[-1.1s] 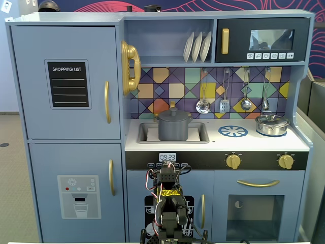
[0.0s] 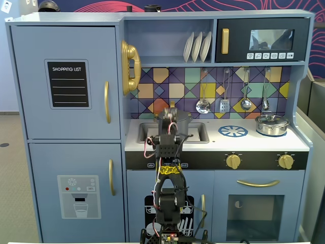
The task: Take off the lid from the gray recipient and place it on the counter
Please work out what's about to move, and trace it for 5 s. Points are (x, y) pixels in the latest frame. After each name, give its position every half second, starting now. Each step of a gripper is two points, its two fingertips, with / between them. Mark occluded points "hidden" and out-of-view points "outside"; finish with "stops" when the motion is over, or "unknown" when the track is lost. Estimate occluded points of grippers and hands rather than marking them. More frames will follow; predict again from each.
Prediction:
gray pot lid: (173, 115) (173, 115) (173, 115) (173, 115) (173, 114) (176, 108) (197, 106) (216, 118) (227, 132) (227, 138) (227, 138)
black robot gripper: (168, 121)/(171, 121) (162, 108)/(175, 108) (163, 109)/(176, 109) (165, 111)/(177, 111) (169, 111)/(176, 111) (174, 104)/(179, 104) (194, 102)/(200, 102) (214, 113)/(219, 114) (224, 127)/(230, 128) (218, 131)/(226, 132) (195, 127)/(201, 128)

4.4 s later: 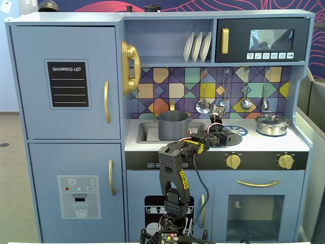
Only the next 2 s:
black robot gripper: (222, 131)/(231, 133) (200, 128)/(206, 129) (177, 125)/(181, 125) (168, 158)/(171, 158) (168, 173)/(171, 173)

